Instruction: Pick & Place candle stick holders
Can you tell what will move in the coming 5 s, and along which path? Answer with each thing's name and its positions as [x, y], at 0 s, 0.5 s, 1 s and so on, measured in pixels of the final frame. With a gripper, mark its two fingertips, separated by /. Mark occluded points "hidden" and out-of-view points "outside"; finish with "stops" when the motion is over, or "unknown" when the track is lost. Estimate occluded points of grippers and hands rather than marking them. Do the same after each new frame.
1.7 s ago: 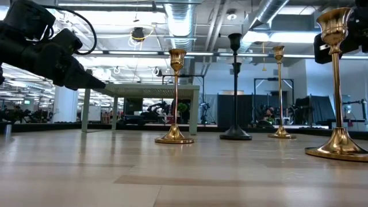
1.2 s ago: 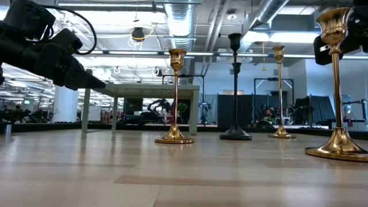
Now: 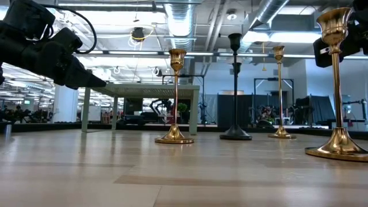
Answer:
robot's left gripper: [105, 86]/[105, 86] [106, 82]/[106, 82] [105, 73]/[105, 73] [104, 38]/[103, 37] [104, 38]/[103, 37] [98, 31]/[97, 31] [98, 31]/[97, 31] [99, 32]/[99, 32] [120, 31]/[120, 31] [159, 36]/[159, 36] [184, 45]/[184, 45]
robot's right gripper: [356, 16]/[339, 25] outside/[334, 9] [306, 26]/[301, 33] [308, 18]/[306, 20] [307, 22]/[307, 22] [306, 9]/[306, 10] [307, 9]/[306, 9] [306, 9]/[306, 9] [298, 16]/[298, 16] [303, 13]/[303, 13] [303, 12]/[303, 12]

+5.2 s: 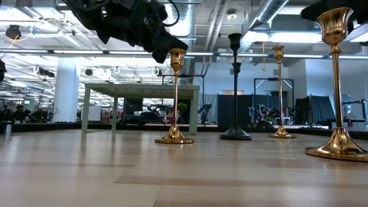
black candlestick holder: [235, 87] [235, 87] [235, 87] [235, 87] [235, 87] [234, 81] [231, 67] [227, 53] [222, 47] [216, 43] [210, 39]
robot's left gripper: [186, 46]/[186, 46] [164, 25]/[164, 25] [146, 29]/[146, 29] [146, 29]/[146, 29] [146, 29]/[146, 29] [146, 29]/[146, 29] [146, 30]/[146, 29] [147, 27]/[146, 27] [168, 19]/[165, 13] [198, 22]/[197, 16] [215, 23]/[215, 17]
robot's right gripper: [303, 13]/[303, 13] [280, 44]/[280, 44] [257, 78]/[257, 78] [250, 101]/[251, 101] [237, 115]/[241, 116] [224, 117]/[227, 117] [226, 116]/[226, 116] [222, 88]/[222, 88] [207, 68]/[207, 68] [207, 69]/[207, 69] [204, 70]/[204, 70]

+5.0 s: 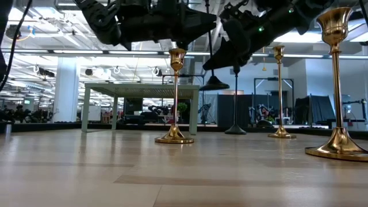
black candlestick holder: [210, 39] [209, 41] [208, 43] [207, 44] [180, 23] [157, 12] [152, 18] [145, 29] [137, 42] [130, 54] [126, 58]
robot's left gripper: [215, 23]/[215, 17] [215, 21]/[215, 18] [215, 21]/[215, 20] [212, 23]/[212, 22] outside outside [159, 5]/[159, 5] [151, 18]/[152, 18] [142, 39]/[142, 39] [133, 49]/[133, 49] [129, 50]/[130, 50]
robot's right gripper: [204, 70]/[204, 70] [204, 70]/[204, 70] [204, 70]/[204, 70] [215, 63]/[217, 66] [240, 69]/[240, 69] [247, 72]/[247, 72] [263, 77]/[263, 77] [267, 92]/[267, 92] stops

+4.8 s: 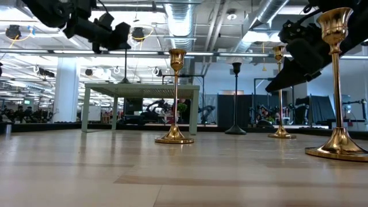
robot's left gripper: [129, 49]/[130, 49] [129, 51]/[130, 51] [130, 56]/[131, 56] [129, 57]/[132, 55] [122, 50]/[128, 47] [118, 37]/[122, 31] [119, 14]/[118, 10] [122, 10]/[122, 9] [123, 14]/[123, 13] [131, 29]/[131, 29] [133, 29]/[133, 29]
robot's right gripper: [267, 90]/[267, 90] [264, 87]/[264, 87] [264, 87]/[264, 87] [264, 88]/[264, 88] [264, 88]/[264, 88] [264, 88]/[264, 88] [265, 88]/[265, 88] [265, 84]/[265, 84] [266, 83]/[266, 83] [288, 69]/[288, 69] [304, 75]/[304, 75]

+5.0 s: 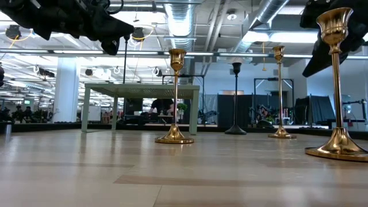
robot's right gripper: [304, 75]/[304, 75] [287, 52]/[287, 52] [292, 71]/[292, 71] [295, 95]/[295, 95] [278, 90]/[283, 91] [272, 89]/[279, 90] [276, 95]/[281, 97] [277, 98]/[285, 100] [277, 96]/[280, 96] [281, 94]/[282, 93] [279, 93]/[279, 93]

